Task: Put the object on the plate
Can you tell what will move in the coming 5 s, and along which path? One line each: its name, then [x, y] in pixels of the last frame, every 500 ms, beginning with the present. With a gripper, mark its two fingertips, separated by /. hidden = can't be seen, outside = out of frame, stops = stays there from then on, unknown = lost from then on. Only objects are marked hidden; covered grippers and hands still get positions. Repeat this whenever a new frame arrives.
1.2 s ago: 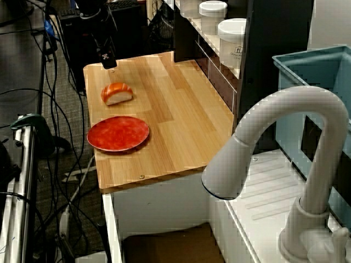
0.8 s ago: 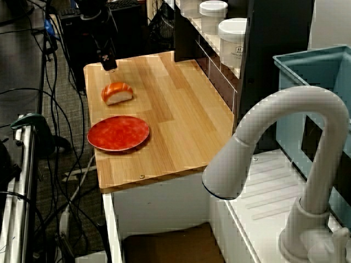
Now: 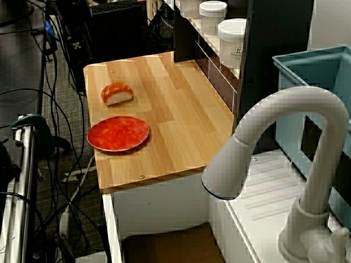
salmon sushi toy: [117, 94] [117, 94] [118, 93] [118, 93] [119, 93] [118, 95] [111, 87] [99, 65] [99, 81] [101, 106] [107, 127]
black robot gripper: [82, 59]/[78, 44] [110, 85]/[106, 69] [116, 91]/[112, 75] [116, 92]/[112, 76] [118, 97]/[114, 81] [120, 103]/[116, 88] [111, 95]/[108, 81] [97, 74]/[94, 60] [96, 91]/[93, 77] [99, 117]/[97, 102] [106, 138]/[104, 123]

